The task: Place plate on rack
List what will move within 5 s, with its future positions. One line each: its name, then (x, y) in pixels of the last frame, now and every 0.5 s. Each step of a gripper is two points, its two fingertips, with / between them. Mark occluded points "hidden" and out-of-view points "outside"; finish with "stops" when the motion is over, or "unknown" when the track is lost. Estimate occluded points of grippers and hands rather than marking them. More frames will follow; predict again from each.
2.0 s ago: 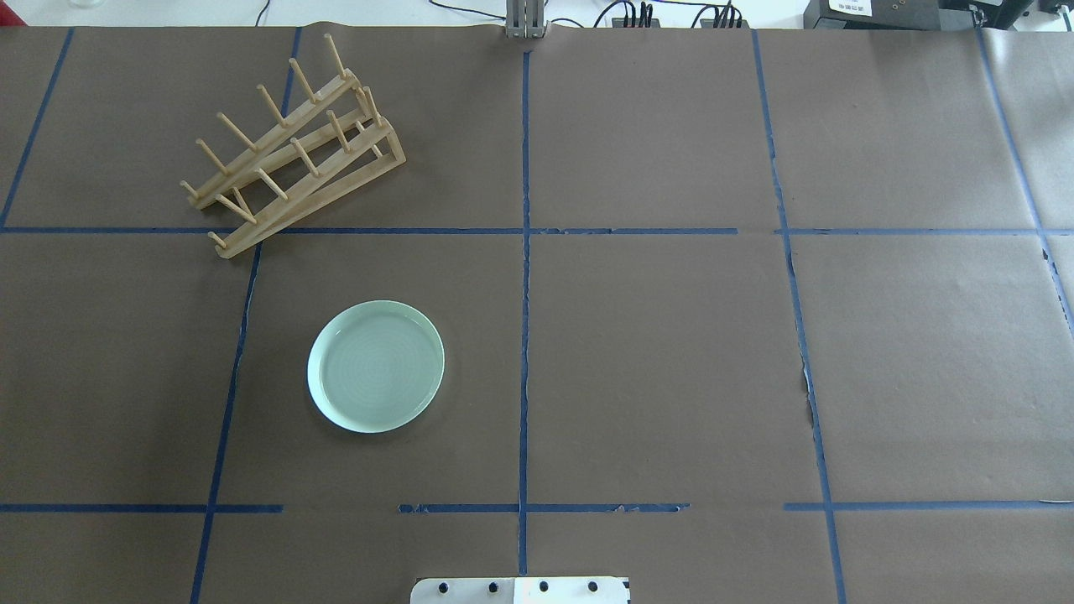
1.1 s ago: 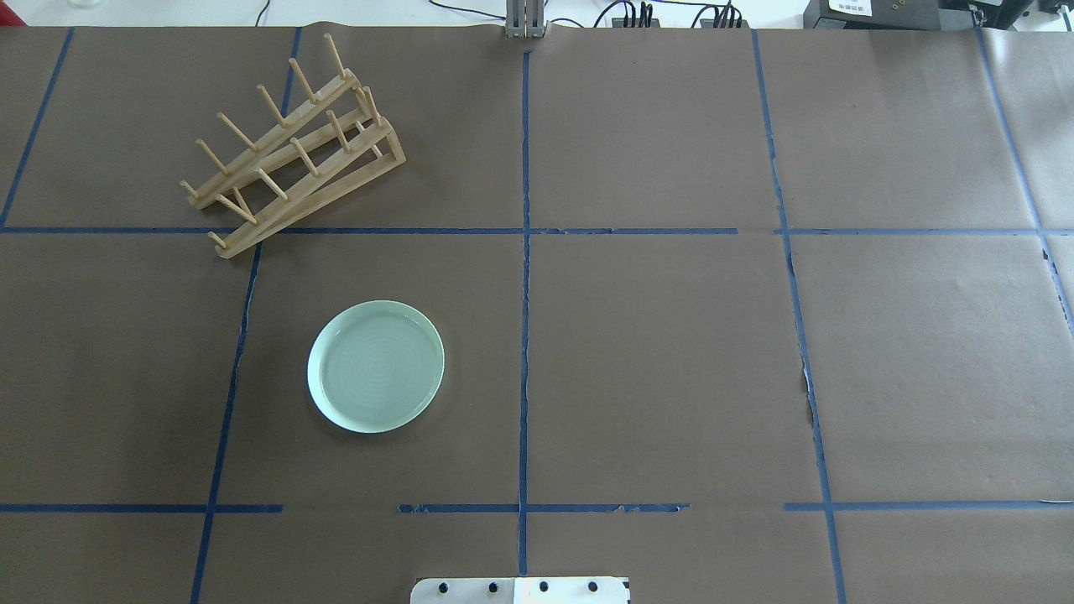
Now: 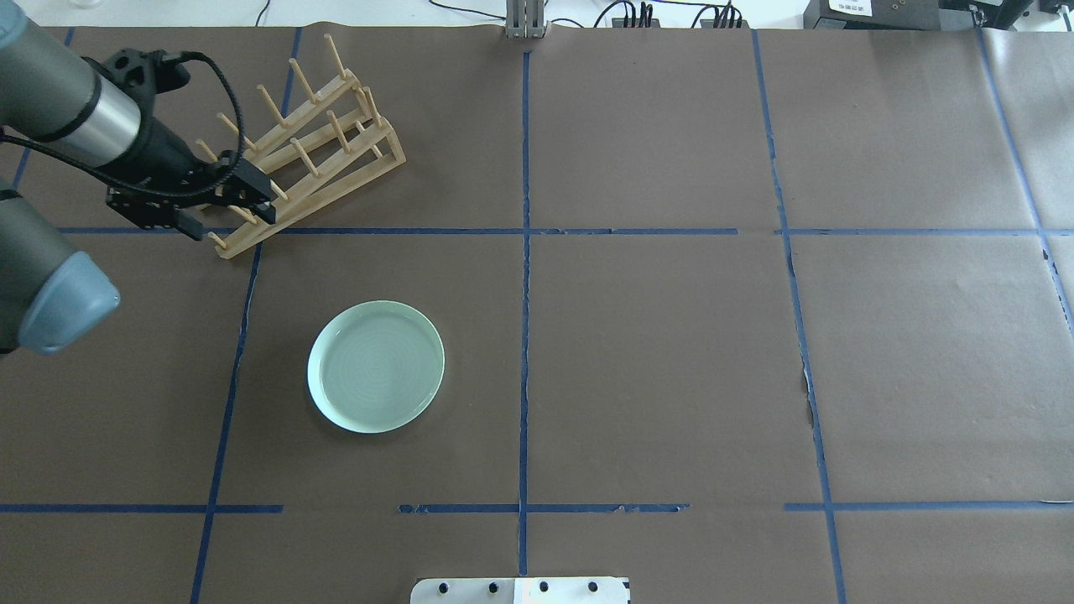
pale green plate: (376, 366) (376, 366) (376, 366) (376, 366) (376, 366) (374, 366) (371, 366) (369, 367) (371, 367) (402, 306) (445, 208)
robot's left gripper: (205, 233)/(272, 219) (323, 281)/(391, 258) (389, 312)/(450, 290) (409, 348)/(457, 332) (420, 350)/(450, 340) (428, 348)/(439, 344) (432, 347)/(436, 345) (427, 349)/(433, 347) (428, 349)/(430, 348) (466, 297)/(468, 297) (498, 161)/(499, 160)

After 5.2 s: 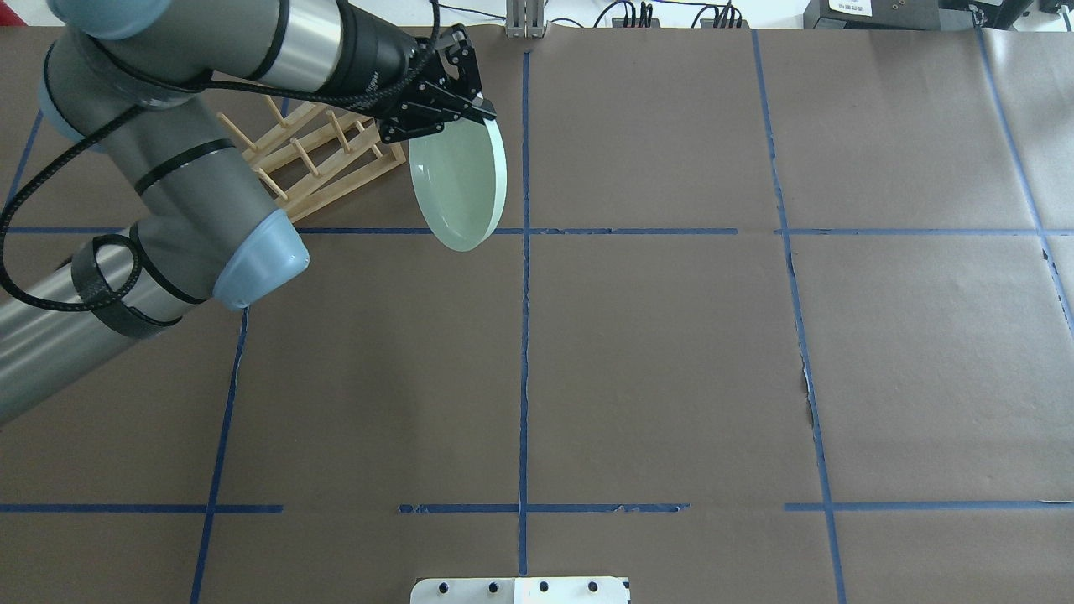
pale green plate: (458, 178) (396, 74) (332, 7) (312, 0) (309, 7) (307, 16) (317, 42) (327, 67) (330, 77) stops
robot's left gripper: (489, 116)/(491, 115) outside outside outside outside outside outside (315, 16)/(315, 14) (312, 23)/(312, 21) (312, 39)/(315, 9) (271, 106)/(297, 58)

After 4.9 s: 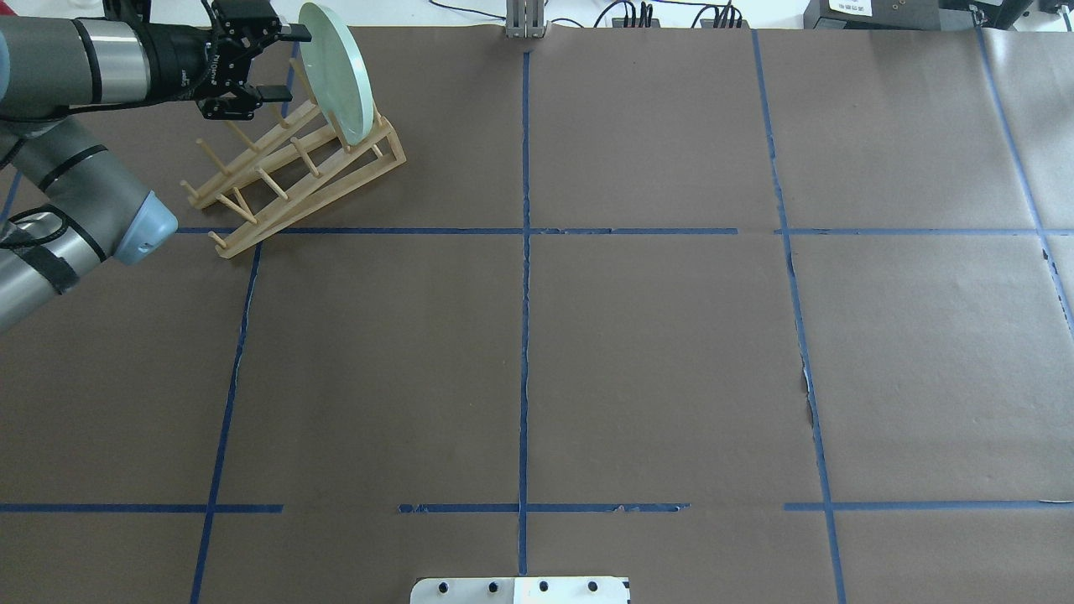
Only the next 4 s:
robot's left gripper: (289, 92)/(308, 40) (192, 137)/(236, 108) (54, 158)/(110, 158) outside outside outside outside stops

